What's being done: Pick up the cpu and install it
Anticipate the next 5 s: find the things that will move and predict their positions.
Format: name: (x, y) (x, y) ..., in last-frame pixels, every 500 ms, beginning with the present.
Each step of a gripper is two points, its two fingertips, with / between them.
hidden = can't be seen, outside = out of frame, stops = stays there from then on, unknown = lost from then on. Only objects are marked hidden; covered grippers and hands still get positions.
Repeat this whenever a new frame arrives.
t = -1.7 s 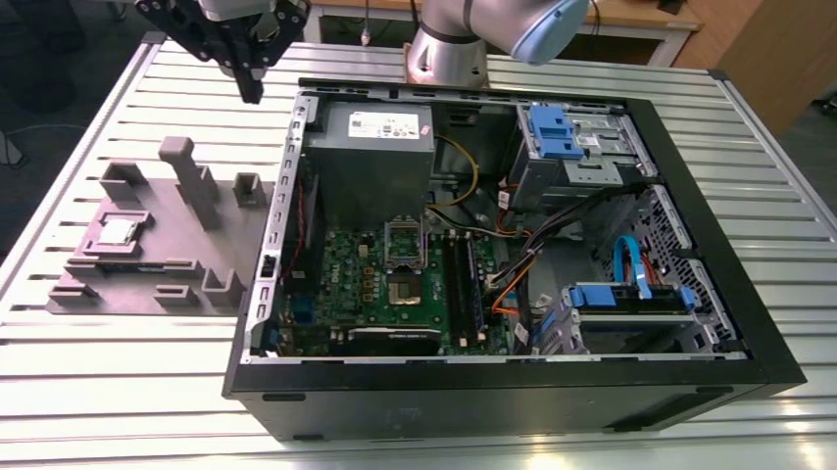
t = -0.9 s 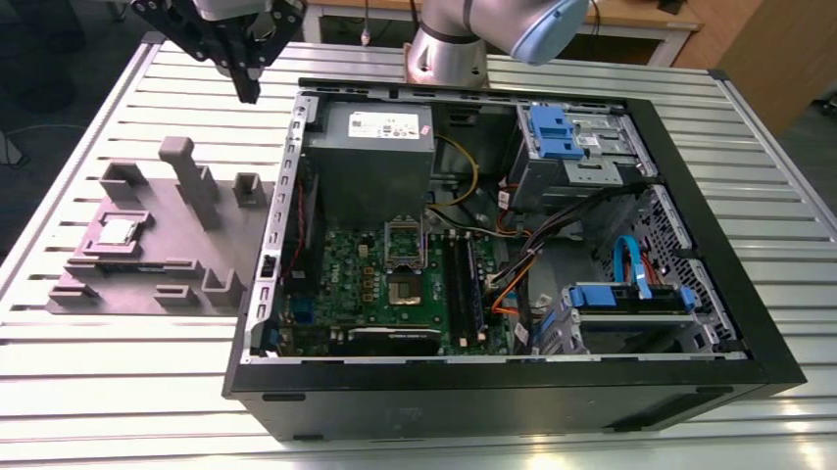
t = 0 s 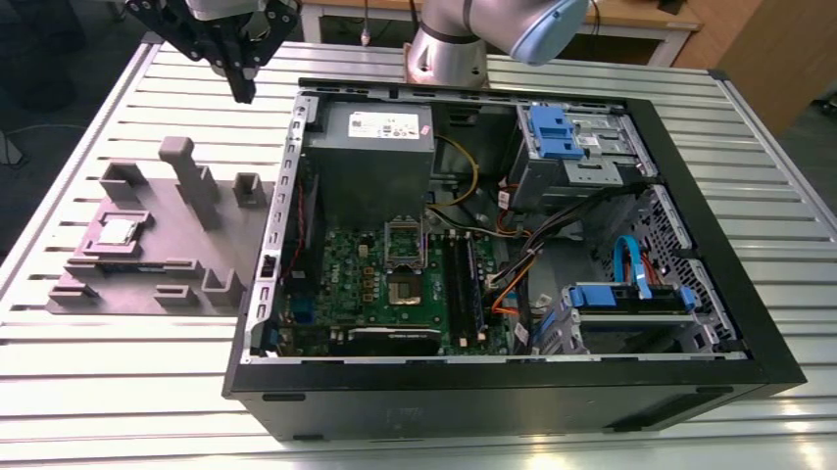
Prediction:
gripper: (247, 103)/(246, 103) (245, 103)/(244, 103) (243, 103)/(242, 103) (242, 103)/(241, 103) (240, 103)/(240, 103) (240, 103)/(239, 103) (237, 103)/(237, 103) (231, 103)/(230, 103) (222, 103)/(221, 103) (217, 102)/(216, 102) (210, 101)/(210, 101)

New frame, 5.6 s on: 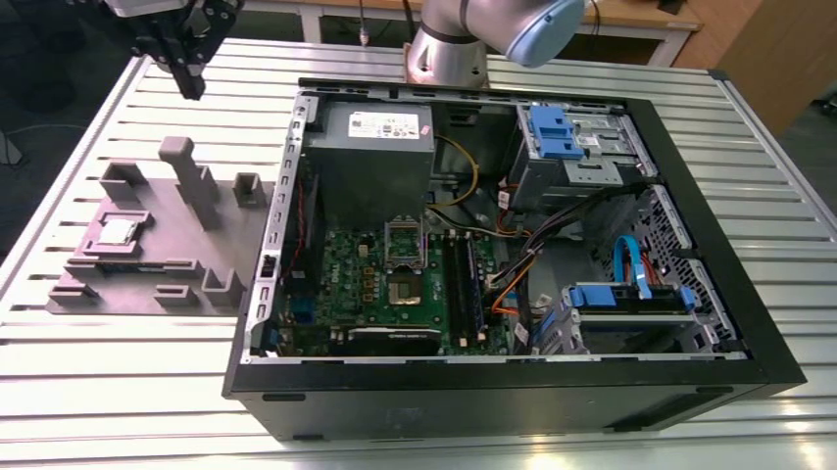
gripper: (195, 101)/(194, 101) (183, 102)/(182, 102) (175, 104)/(174, 104) (163, 107)/(162, 107) (153, 109)/(153, 109) (144, 112)/(143, 111) (130, 113)/(129, 113) (112, 114)/(111, 113) (90, 114)/(89, 114) (67, 114)/(66, 114) (50, 115)/(50, 115)

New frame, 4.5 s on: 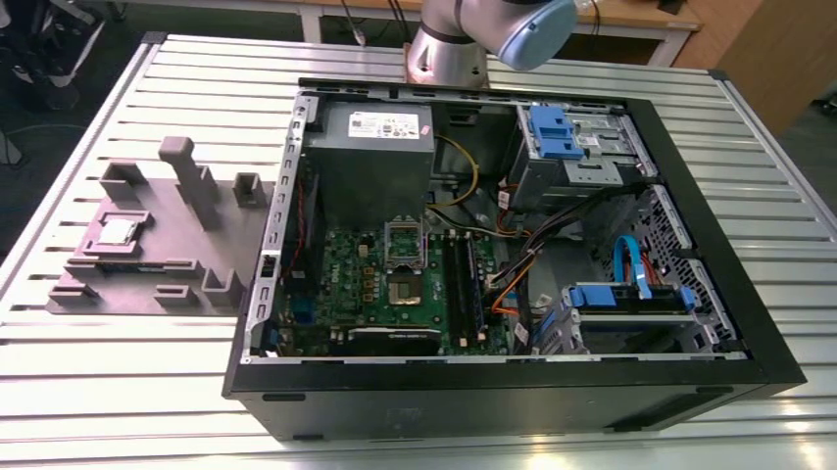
gripper: (67, 114)/(66, 114) (50, 115)/(50, 115) (38, 115)/(37, 115) (29, 114)/(28, 114) (26, 114)/(25, 114) (24, 114)/(23, 114) (23, 114)/(23, 114) (32, 116)/(13, 113) (41, 116)/(1, 111) (49, 115)/outside (51, 115)/outside

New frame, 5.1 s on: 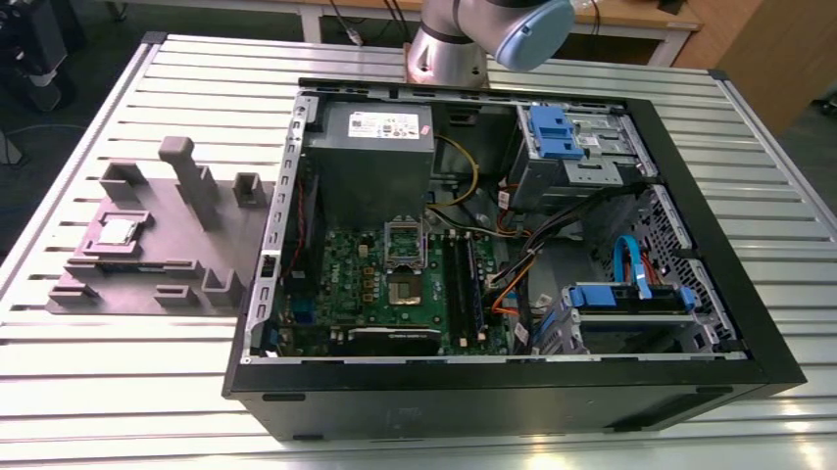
gripper: (51, 115)/outside (53, 116)/outside (54, 118)/outside (56, 121)/outside (59, 124)/outside (60, 126)/outside (62, 128)/outside (63, 129)/outside (65, 131)/outside (68, 136)/(4, 131) (71, 139)/(7, 136)

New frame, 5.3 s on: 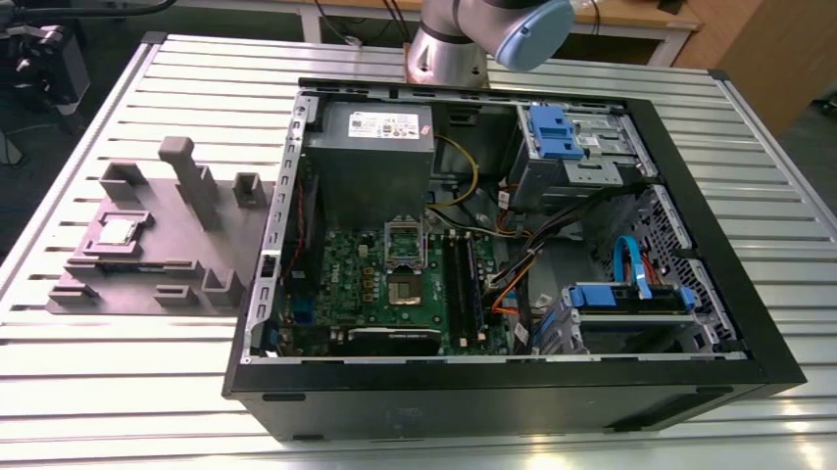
gripper: (75, 140)/(11, 137) (79, 144)/(16, 142) (82, 147)/(19, 148) (86, 154)/(24, 155) (90, 159)/(29, 160) (91, 160)/(30, 161) (91, 161)/(31, 162) stops

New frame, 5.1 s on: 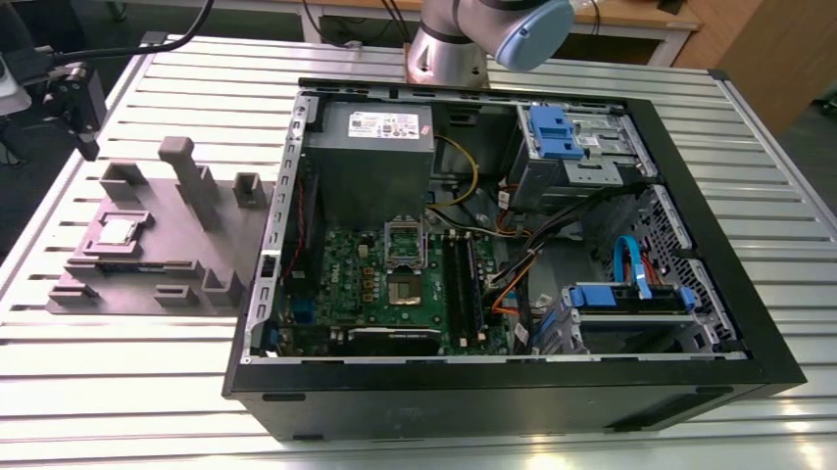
gripper: (95, 165)/(35, 166) (95, 166)/(36, 167) (96, 167)/(37, 169) (97, 169)/(38, 170) (98, 170)/(39, 171) (99, 171)/(40, 172) (99, 172)/(41, 173) (100, 173)/(42, 174) (103, 176)/(45, 177) (107, 181)/(51, 182) (110, 184)/(54, 185)

